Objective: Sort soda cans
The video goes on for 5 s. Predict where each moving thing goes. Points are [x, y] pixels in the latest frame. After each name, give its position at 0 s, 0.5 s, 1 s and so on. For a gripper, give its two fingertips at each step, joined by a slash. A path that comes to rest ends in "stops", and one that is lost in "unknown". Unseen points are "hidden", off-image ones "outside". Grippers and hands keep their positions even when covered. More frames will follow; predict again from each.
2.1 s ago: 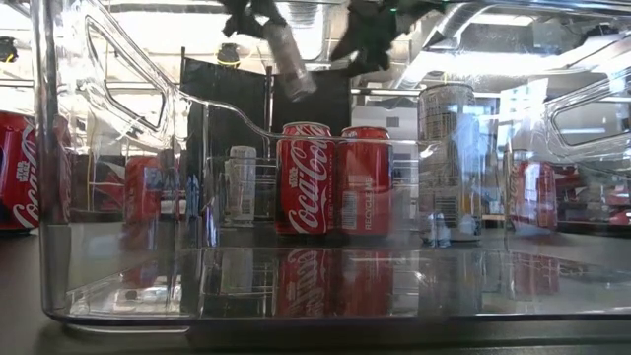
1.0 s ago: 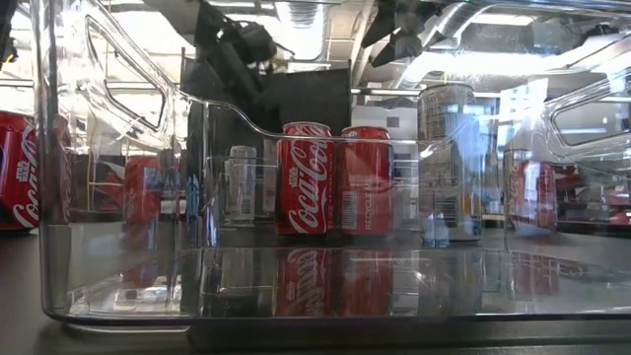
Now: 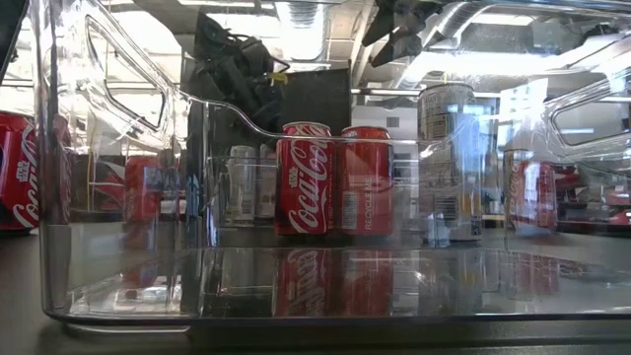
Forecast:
robot's left gripper: [273, 154]/[281, 152] [273, 155]/[283, 151] [269, 155]/[280, 153] [280, 149]/[288, 149] [281, 150]/[288, 147] [283, 151]/[290, 149] [285, 156]/[293, 154] [285, 154]/[290, 154] [275, 159]/[283, 157] [276, 158]/[285, 156] [275, 136]/[285, 133]
robot's right gripper: [364, 45]/[373, 66] [364, 45]/[373, 66] [366, 47]/[375, 68] [366, 47]/[375, 68] [365, 46]/[375, 68] [365, 46]/[375, 67] [364, 46]/[374, 67] [364, 46]/[375, 67] [364, 45]/[375, 68] [385, 74]/[404, 89] [467, 112]/[493, 110]

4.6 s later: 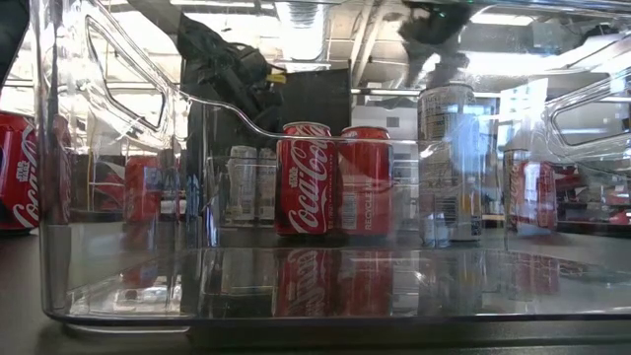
robot's left gripper: [275, 157]/[285, 155] [275, 125]/[284, 122] [275, 93]/[286, 84] [274, 98]/[285, 88] [268, 106]/[276, 96] [269, 104]/[279, 94] [264, 107]/[276, 99] stops
robot's right gripper: [405, 89]/[425, 98] [478, 114]/[506, 110] [482, 127]/[512, 121] [470, 131]/[503, 123] [491, 142]/[526, 132] [510, 157]/[546, 148] [502, 161]/[538, 155] [505, 157]/[539, 151] [502, 159]/[537, 153] [509, 171]/[545, 160] [508, 169]/[543, 159]

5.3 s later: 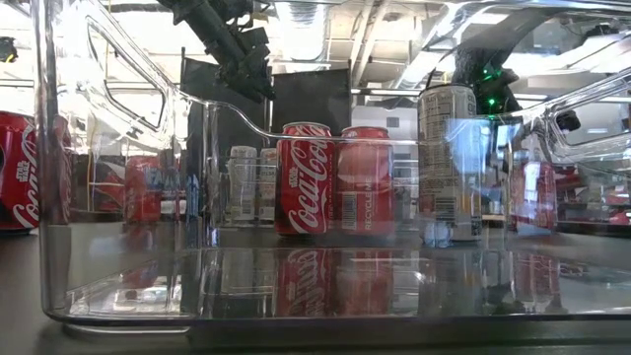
robot's left gripper: [264, 103]/[275, 100] [263, 103]/[274, 101] [263, 103]/[273, 101] [262, 104]/[271, 103] [258, 103]/[266, 101] [257, 91]/[266, 89] [253, 94]/[262, 93] stops
robot's right gripper: [513, 174]/[553, 160] [504, 170]/[544, 157] [507, 171]/[546, 155] [502, 171]/[540, 157] [508, 175]/[546, 160] [505, 185]/[551, 169] [507, 179]/[552, 162] [497, 183]/[539, 168] [502, 182]/[545, 168] [481, 181]/[523, 166] [484, 146]/[525, 128]

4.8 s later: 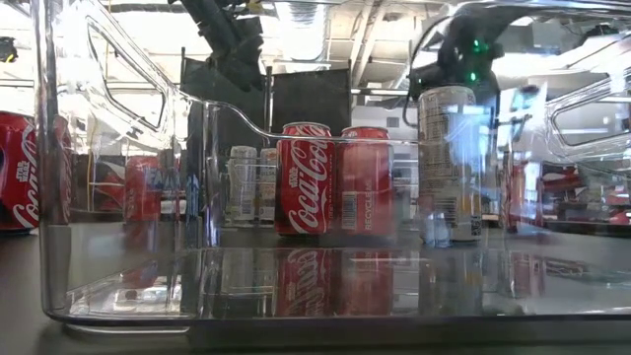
red Coca-Cola can: [521, 197] [521, 197] [521, 197] [520, 197] [519, 196] [545, 198] [556, 202] [507, 212] [481, 211] [470, 211] [470, 211]
slim silver can: [515, 187] [515, 187] [515, 187] [513, 187] [511, 187] [497, 200] [486, 210] hidden hidden hidden [456, 126]
robot's left gripper: [252, 93]/[264, 91] [253, 93]/[264, 91] [251, 94]/[263, 92] [251, 95]/[262, 92] [251, 95]/[261, 93] [251, 95]/[261, 93] [251, 94]/[261, 93] [249, 97]/[259, 95] [249, 97]/[259, 95] [250, 97]/[261, 93] [264, 90]/[273, 80]
robot's right gripper: [476, 156]/[516, 140] [492, 154]/[533, 138] [486, 162]/[524, 149] [486, 161]/[524, 150] [465, 160]/[503, 155] [451, 163]/[491, 160] [461, 159]/[502, 152] [462, 181]/[501, 183] [463, 208]/[497, 219] [466, 222]/[490, 230] [428, 152]/[449, 167]

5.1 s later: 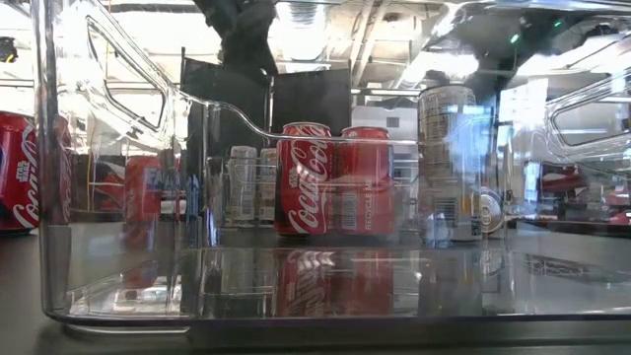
slim silver can: [456, 126] [415, 73] [375, 33] [351, 17] [345, 9] [347, 7] [350, 3] hidden hidden hidden [330, 38]
robot's left gripper: [269, 86]/[276, 76] [312, 34]/[306, 27] [316, 20]/outside [312, 23]/outside [320, 10]/outside [321, 2]/outside outside outside outside outside [320, 16]/outside
robot's right gripper: [426, 131]/[445, 148] [394, 42]/[402, 75] [379, 15]/[377, 55] outside/[348, 39] outside/[342, 26] outside/[341, 25] outside/[359, 23] outside outside outside outside/[365, 19]

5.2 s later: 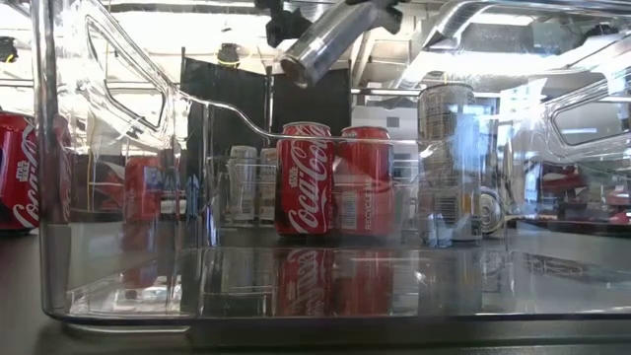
slim silver can: [330, 38] [311, 19] [308, 15] [311, 16] [313, 17] [318, 8] [312, 1] hidden hidden hidden hidden
robot's left gripper: [326, 31]/outside [310, 47]/[313, 5] [315, 41]/[318, 7] [319, 37]/outside [319, 37]/[323, 6] [335, 6]/outside outside outside outside outside outside
robot's right gripper: outside/[350, 25] outside outside/[343, 12] outside/[337, 7] outside/[339, 3] outside outside outside outside outside outside

